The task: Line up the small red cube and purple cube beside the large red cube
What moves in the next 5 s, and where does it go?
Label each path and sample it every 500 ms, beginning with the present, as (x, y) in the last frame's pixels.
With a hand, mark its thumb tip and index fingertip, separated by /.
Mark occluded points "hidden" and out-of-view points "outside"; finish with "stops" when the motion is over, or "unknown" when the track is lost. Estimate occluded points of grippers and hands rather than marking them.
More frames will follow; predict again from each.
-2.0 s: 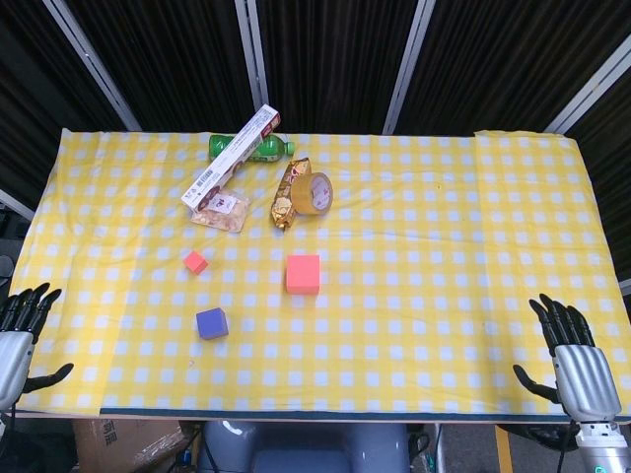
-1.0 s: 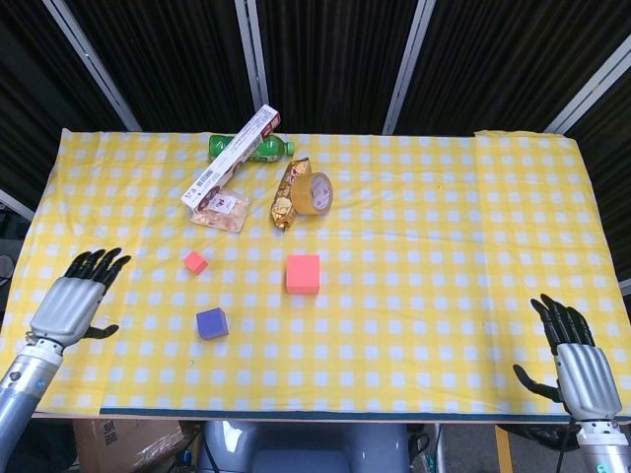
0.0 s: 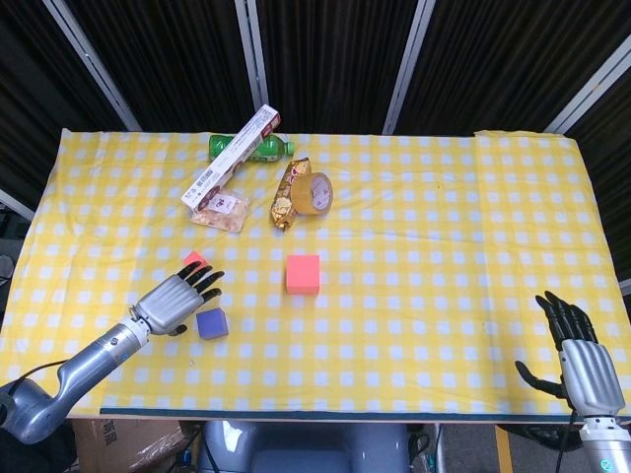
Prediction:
purple cube: (212, 323) (215, 322) (216, 318) (222, 290) (255, 272) (266, 270) (269, 272) (271, 276) stops
left robot hand: (185, 328)/(221, 292) (198, 331)/(229, 299) (201, 327)/(225, 301) (210, 303)/(222, 272) (248, 286)/(249, 256) (259, 285)/(258, 255) (265, 286)/(260, 258) (268, 290)/(262, 261) (268, 290)/(261, 262) (267, 291)/(261, 263) (265, 292)/(257, 251)

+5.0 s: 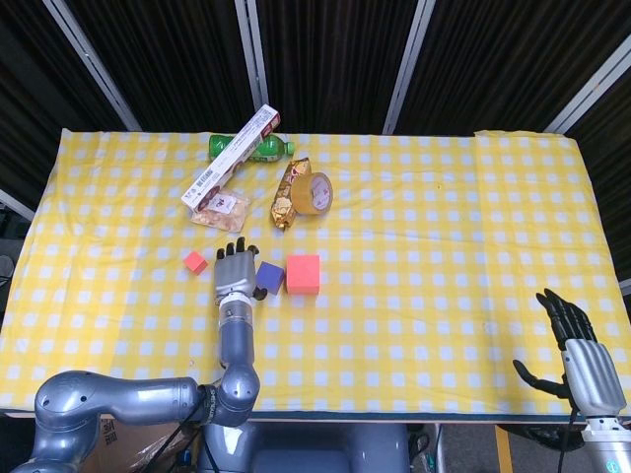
left robot hand: (265, 292)/(257, 251) (242, 299)/(250, 266) (237, 301)/(260, 278) (244, 302)/(268, 291) (245, 303)/(261, 300) (247, 306)/(263, 306) (244, 308)/(259, 308) (246, 303)/(262, 303) (247, 304)/(263, 304) (215, 279)/(240, 262) (187, 264)/(206, 239)

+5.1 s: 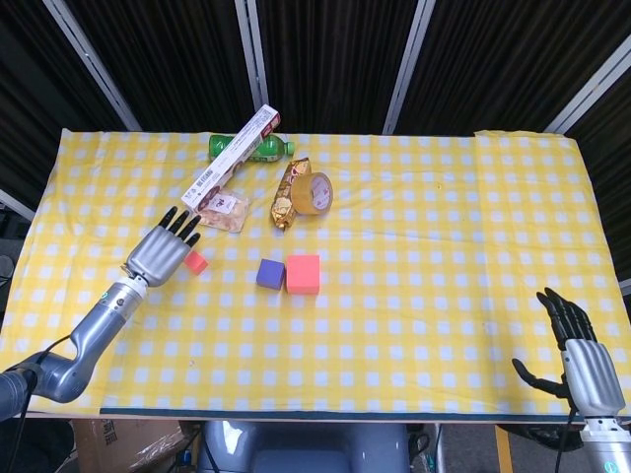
small red cube: (195, 262) (196, 263) (196, 263) (197, 263) (197, 263) (195, 262) (212, 267) (224, 273) (232, 270) (243, 270) (246, 269)
left robot hand: (181, 261)/(199, 236) (186, 266)/(203, 241) (190, 270)/(207, 246) (191, 271)/(209, 247) (191, 271)/(208, 248) (190, 269)/(206, 245) (206, 274)/(217, 249) (219, 280)/(226, 255) (227, 278)/(235, 252) (237, 278)/(245, 252) (240, 279)/(250, 246)

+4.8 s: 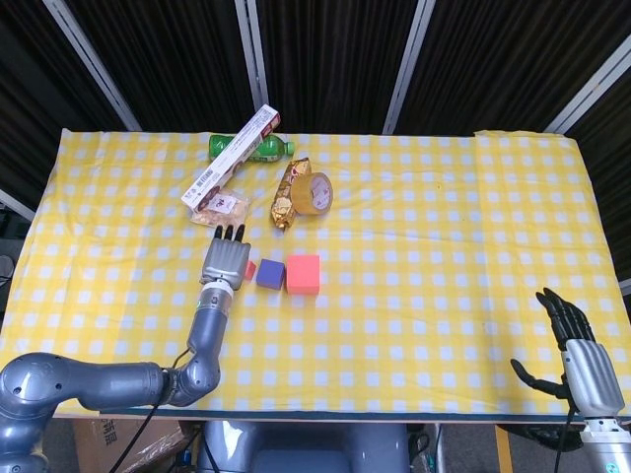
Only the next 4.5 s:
small red cube: (246, 269) (246, 269) (246, 269) (246, 269) (246, 269) (247, 270) (254, 271) (260, 274) stops
left robot hand: (240, 278)/(247, 250) (240, 281)/(253, 239) (223, 282)/(239, 242) (197, 287)/(213, 258) (206, 294)/(223, 264) (219, 297)/(235, 267) (228, 300)/(245, 270) (234, 304)/(251, 274) (202, 306)/(217, 261) (136, 309)/(142, 241)

